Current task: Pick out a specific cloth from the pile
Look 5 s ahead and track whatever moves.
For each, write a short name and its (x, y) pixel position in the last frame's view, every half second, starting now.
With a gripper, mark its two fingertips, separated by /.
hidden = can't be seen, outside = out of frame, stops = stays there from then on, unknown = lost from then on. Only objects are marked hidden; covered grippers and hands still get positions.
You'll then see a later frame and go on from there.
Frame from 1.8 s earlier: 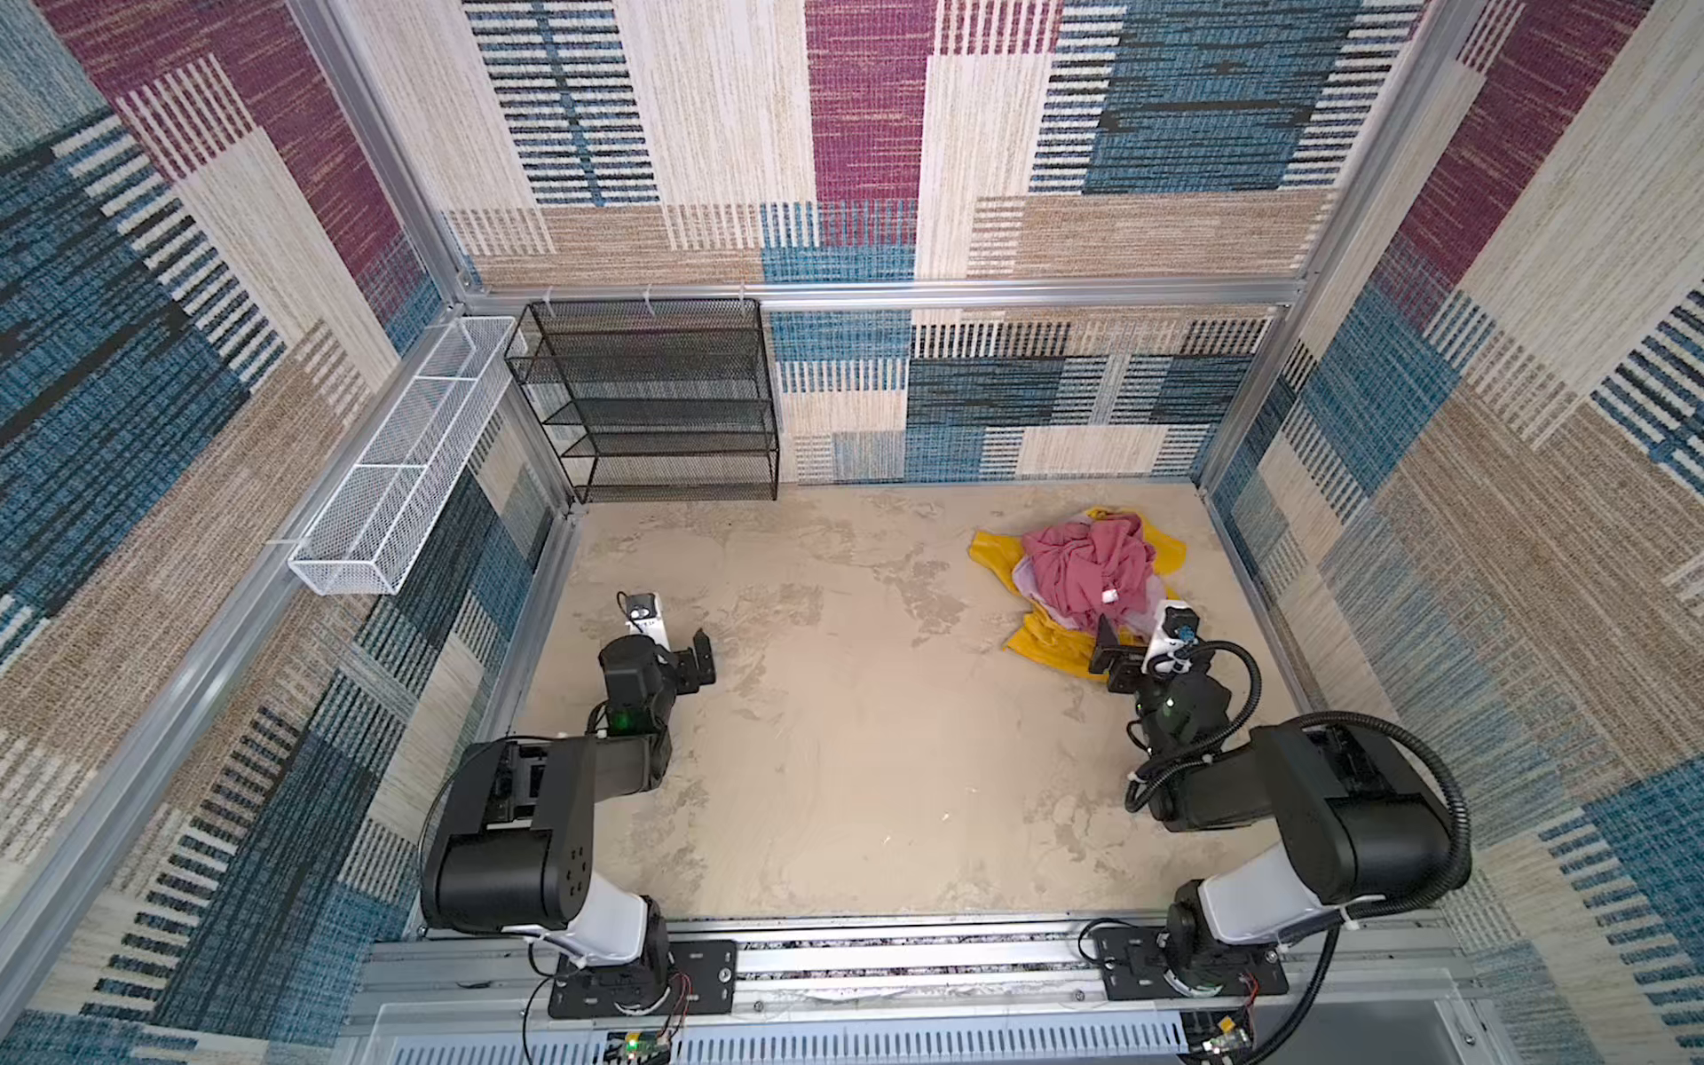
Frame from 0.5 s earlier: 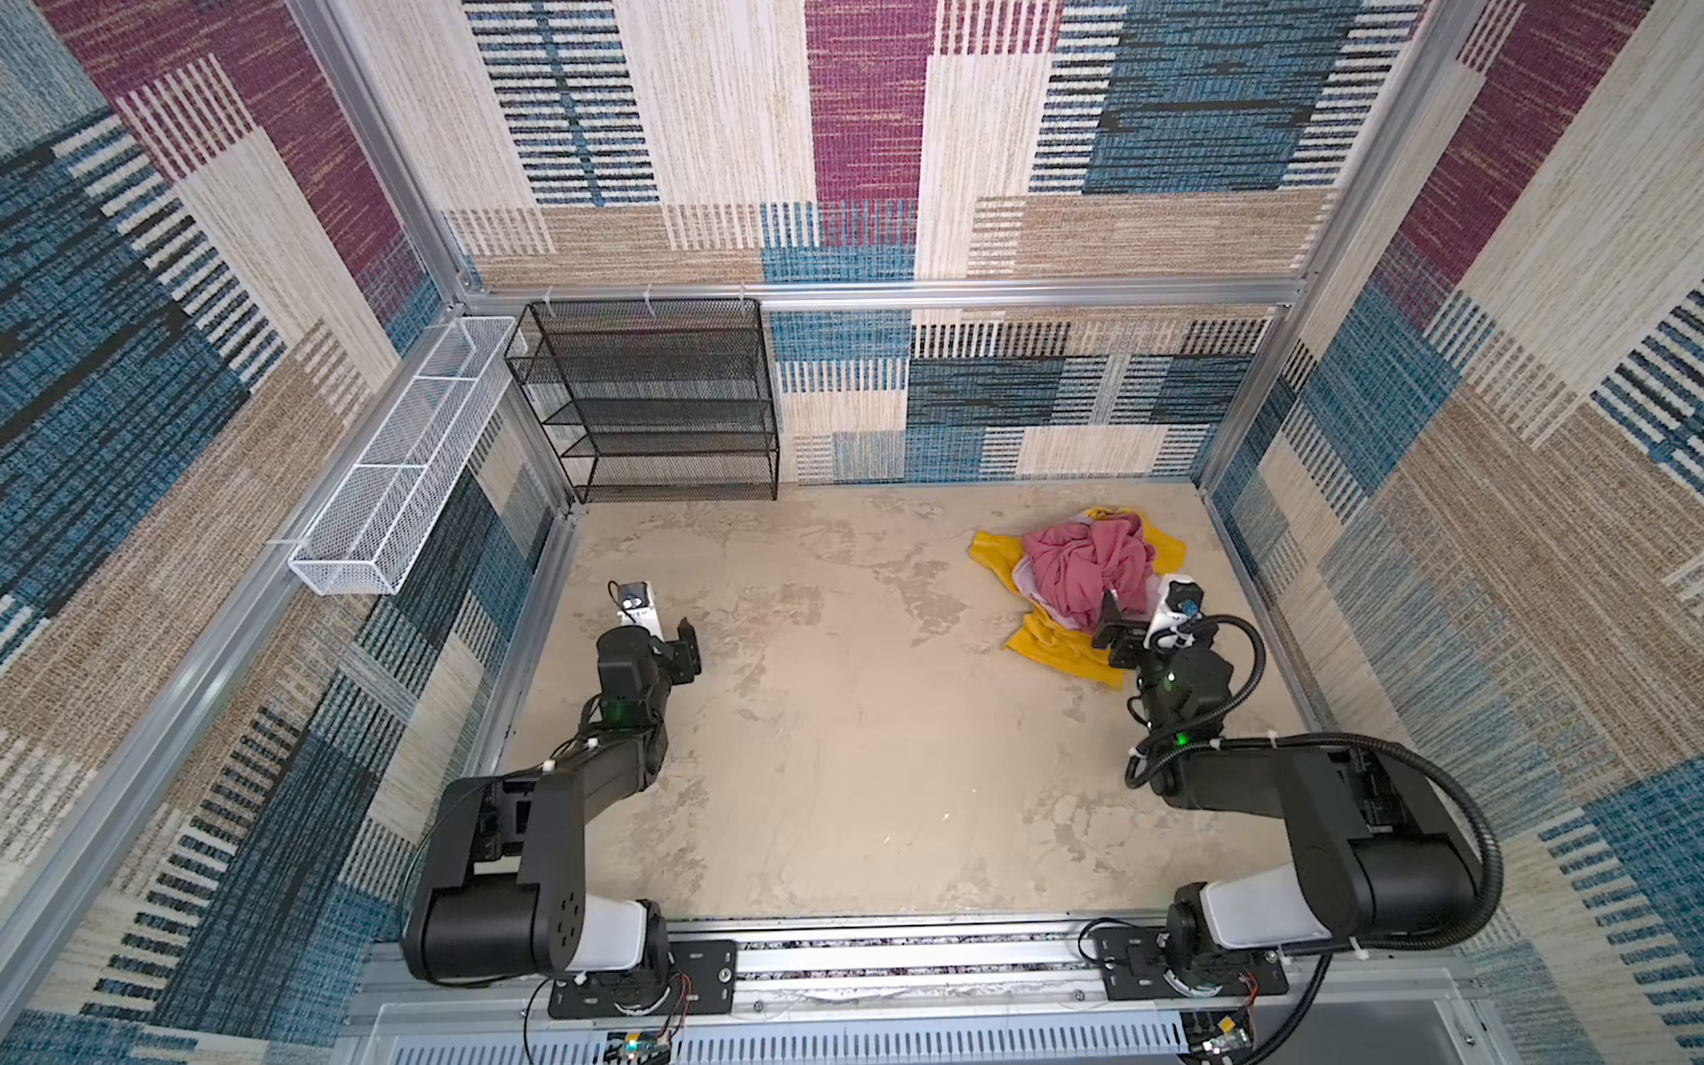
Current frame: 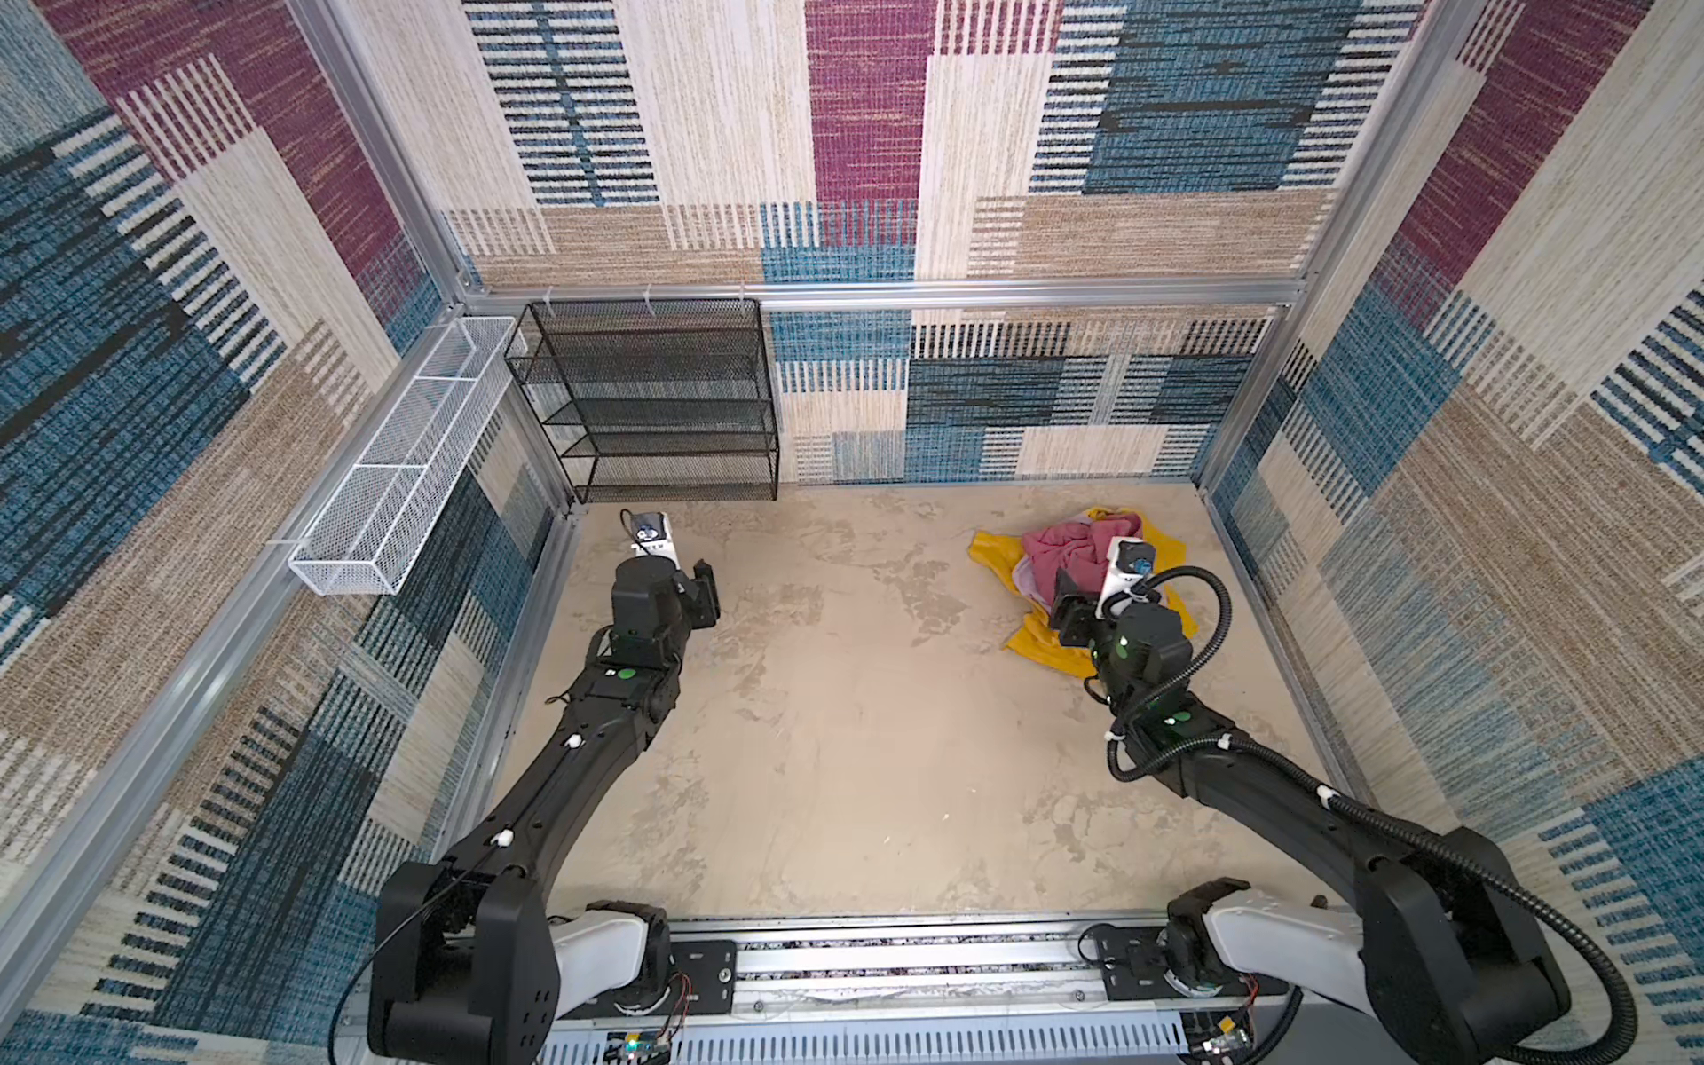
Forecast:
yellow printed T-shirt: (1073, 594) (1078, 594) (1080, 592) (1081, 591) (1081, 591) (1079, 585) (1076, 575) (1076, 570) (1070, 564) (1076, 566) (1087, 561)
dark pink cloth: (1089, 567) (1089, 567) (1092, 567) (1094, 567) (1094, 567) (1101, 559) (1110, 546) (1110, 535) (1105, 519) hidden hidden
light pink cloth: (1086, 588) (1089, 588) (1093, 587) (1097, 586) (1097, 586) (1095, 575) (1092, 559) (1092, 551) (1092, 543) (1107, 548) (1130, 558)
robot's left gripper: (656, 571)/(702, 565) (703, 587)/(745, 583) stops
robot's right gripper: (1062, 571)/(1117, 575) (1003, 633)/(1048, 635) (998, 631)/(1046, 631) (1006, 627)/(1045, 624) (1033, 627)/(1035, 626) (1040, 600)/(1043, 600) (1059, 580)/(1062, 580) (1065, 566)/(1069, 566) (1089, 535)/(1092, 535) (1119, 511)/(1123, 512) (1140, 483)/(1144, 483)

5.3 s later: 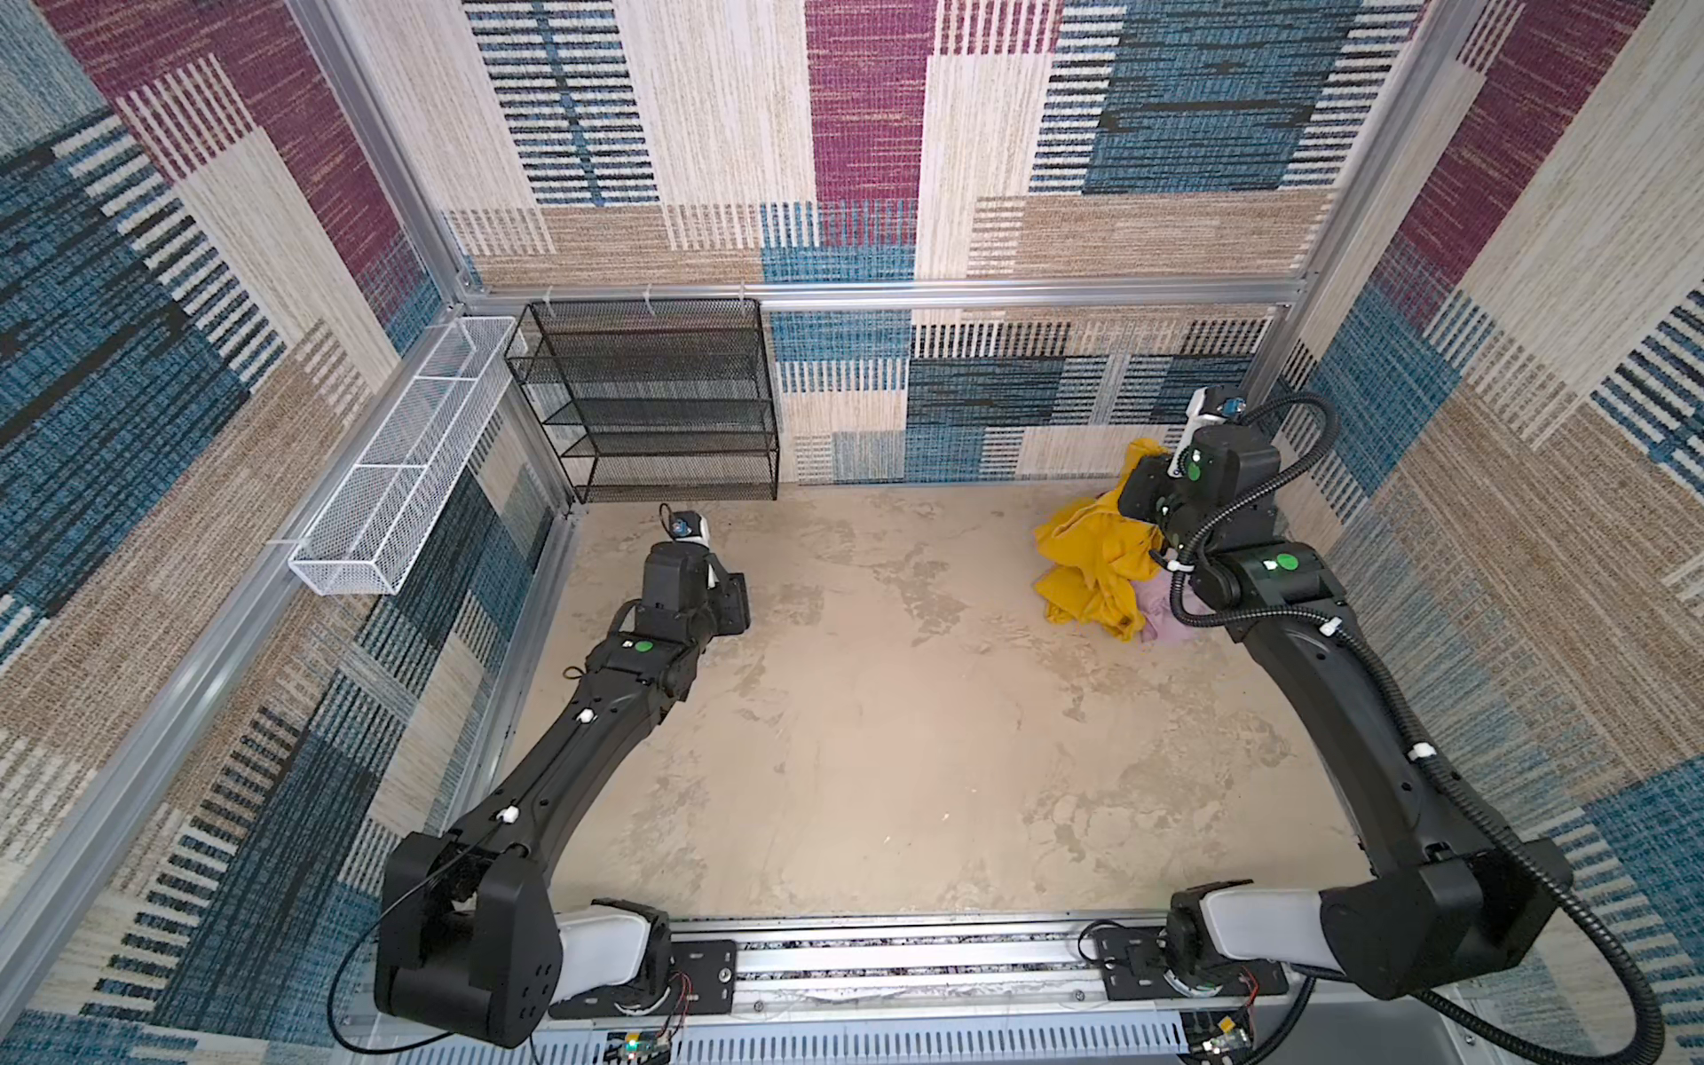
yellow printed T-shirt: (1100, 548) (1108, 514) (1113, 479) (1090, 462) (1013, 447) (933, 462) (868, 505) (801, 566) (772, 631) (775, 647) (775, 647)
robot's left gripper: (696, 586)/(739, 583) (694, 585)/(738, 581) (688, 576)/(733, 571) (687, 579)/(732, 575) (687, 583)/(732, 579) (678, 574)/(724, 569) (637, 568)/(688, 559) (586, 603)/(643, 591) (563, 627)/(624, 614) (583, 633)/(641, 622) (660, 624)/(707, 616)
robot's right gripper: (1151, 460)/(1154, 461) (1161, 409)/(1165, 410) (1146, 334)/(1150, 334) (1115, 281)/(1118, 281) (1059, 248)/(1061, 247) (1014, 237)/(1015, 236) (872, 309)/(873, 308) (742, 409)/(742, 408) (665, 569)/(666, 568) (680, 632)/(699, 619) (747, 607)/(777, 588)

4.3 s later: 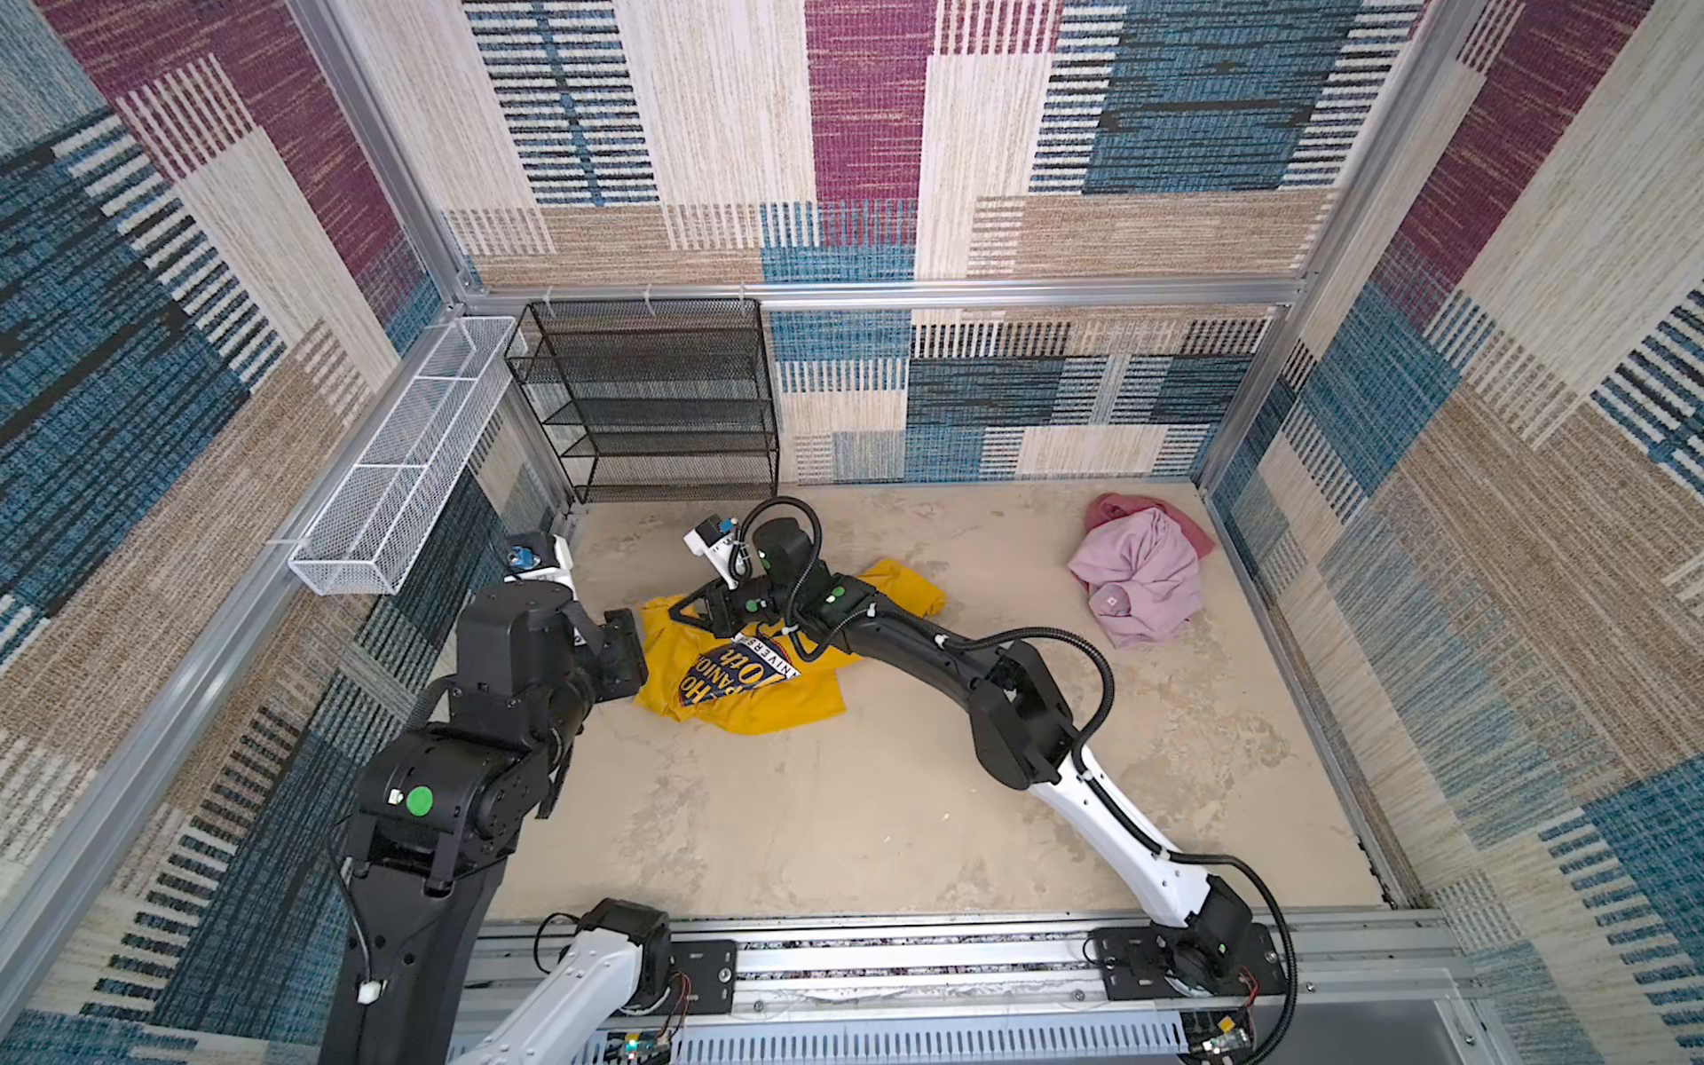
yellow printed T-shirt: (775, 647) (775, 647) (775, 647) (775, 647) (775, 647) (775, 647) (772, 647) (771, 647) (767, 649) (755, 657) (743, 666)
robot's left gripper: (572, 629)/(632, 617) (625, 631)/(678, 622) (743, 615)/(784, 612) (882, 594)/(917, 596) (907, 587)/(939, 591) (916, 594)/(948, 598) (916, 599)/(934, 602) (920, 596)/(922, 597) (892, 554)/(895, 555) (808, 545)/(811, 545) (699, 602)/(702, 601)
robot's right gripper: (670, 613)/(673, 611) (710, 628)/(738, 609) (840, 606)/(876, 589) (980, 601)/(1028, 595) (993, 615)/(1040, 613) (991, 623)/(1035, 621) (989, 622)/(1032, 620) (988, 622)/(1030, 622) (984, 605)/(1026, 604) (975, 593)/(1016, 591) (956, 580)/(992, 576)

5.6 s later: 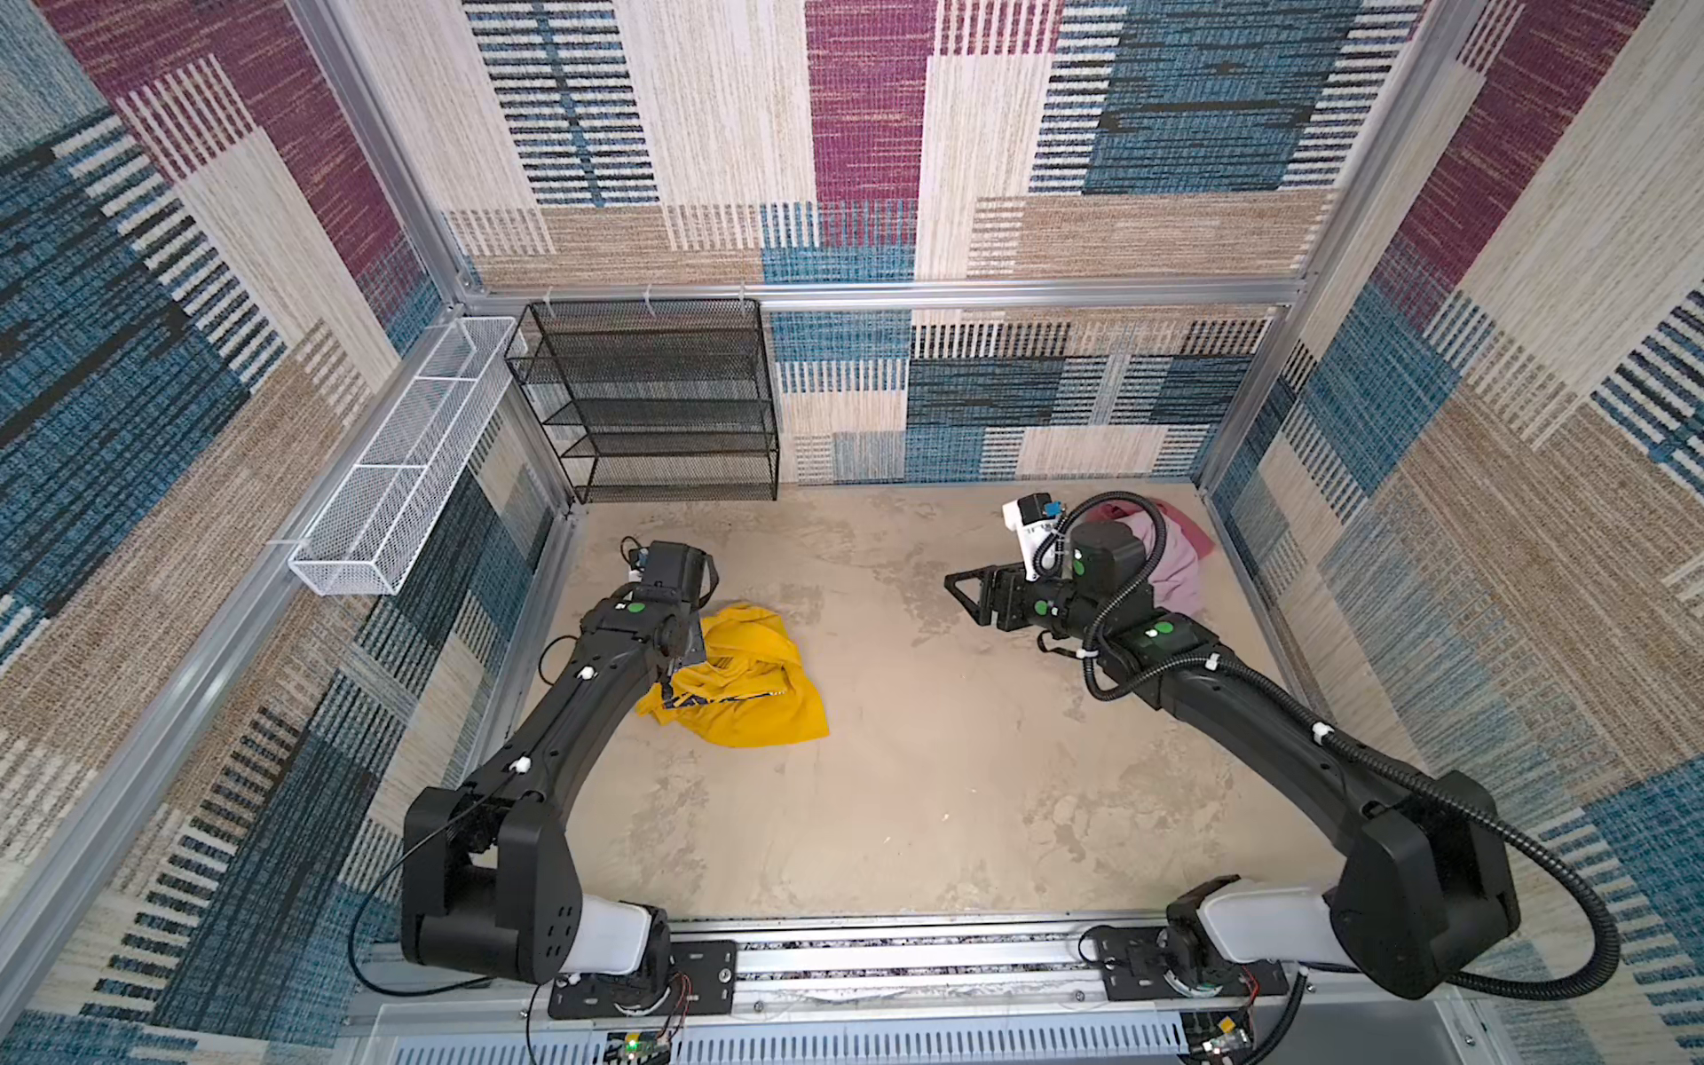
yellow printed T-shirt: (735, 676) (735, 676) (735, 676) (735, 676) (729, 673) (726, 670) (719, 670) (694, 662) (675, 656) stops
robot's left gripper: (654, 648)/(657, 647) (646, 654)/(670, 648) (676, 633)/(708, 626) (789, 691)/(821, 694) (804, 726)/(835, 728) (815, 718)/(817, 718) (780, 657)/(782, 657) (706, 613)/(708, 612) (682, 615)/(683, 615) (679, 632)/(680, 631) (676, 616)/(687, 611)

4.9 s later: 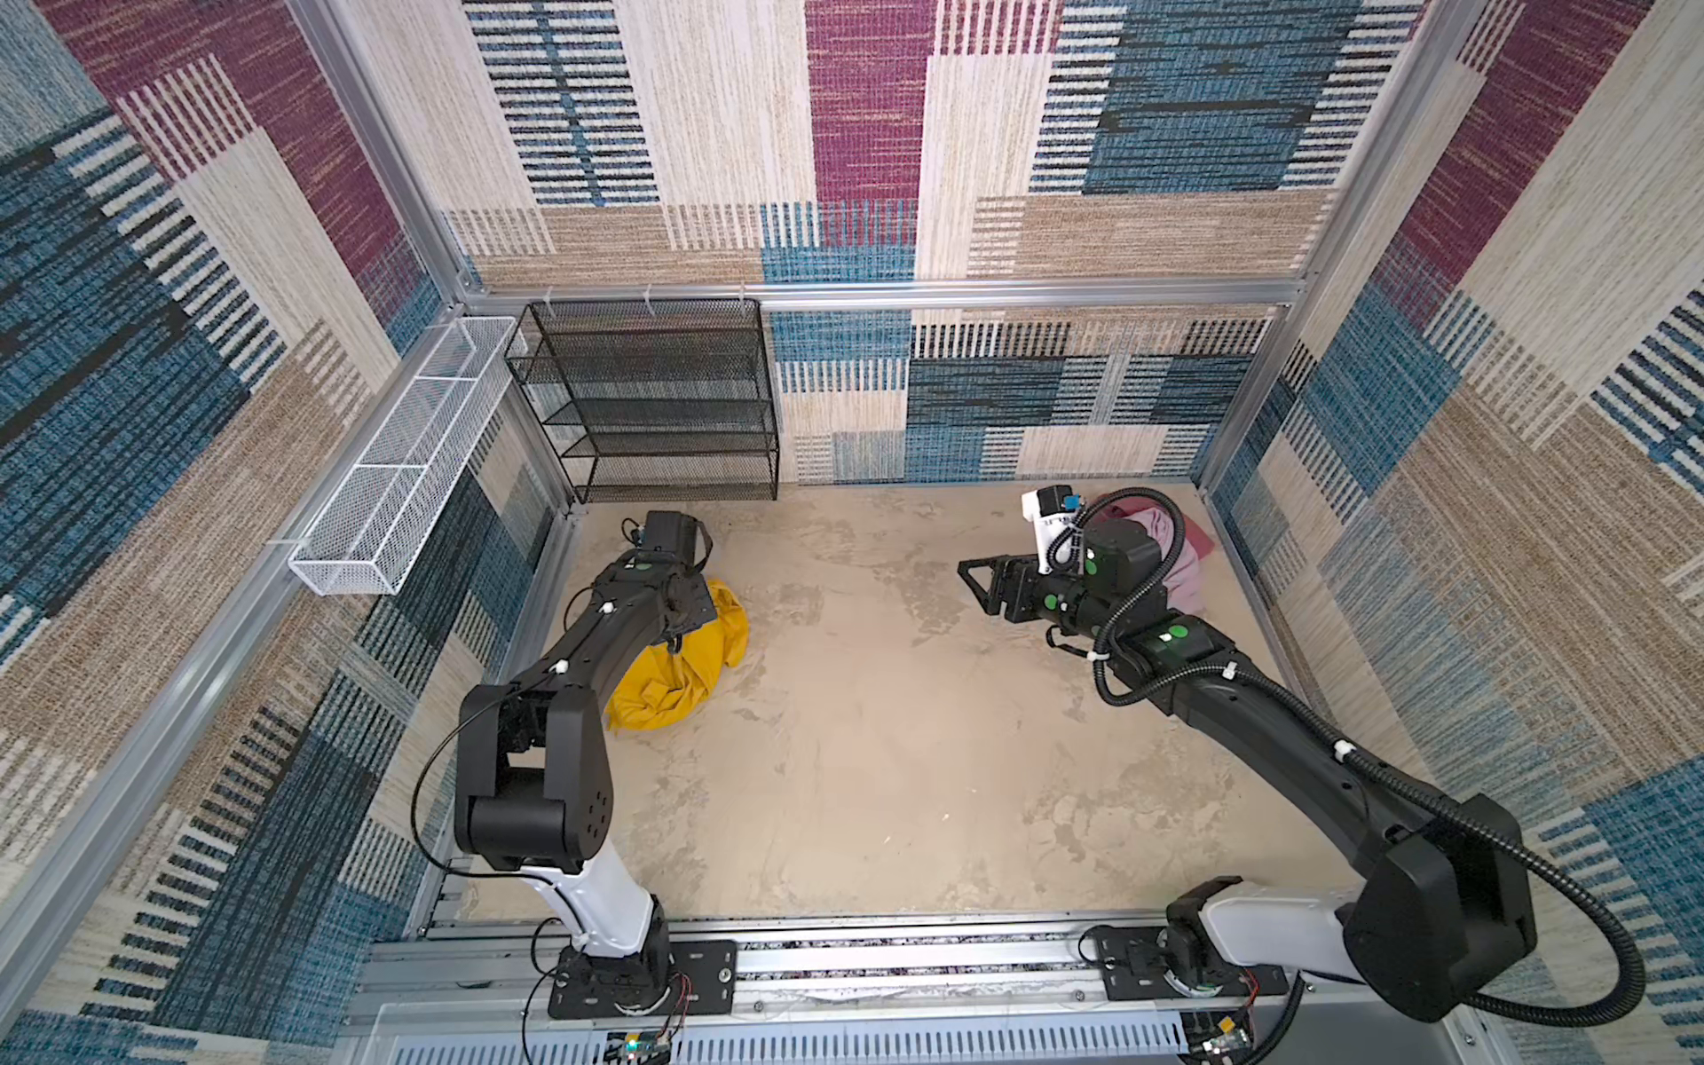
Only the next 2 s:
robot's left gripper: (676, 619)/(684, 616) (666, 598)/(697, 586) (642, 609)/(694, 594) (645, 639)/(695, 633) (641, 654)/(690, 650)
robot's right gripper: (960, 567)/(997, 563) (961, 563)/(1005, 559) (1018, 576)/(1083, 577) (1096, 632)/(1167, 642) (1109, 620)/(1179, 627)

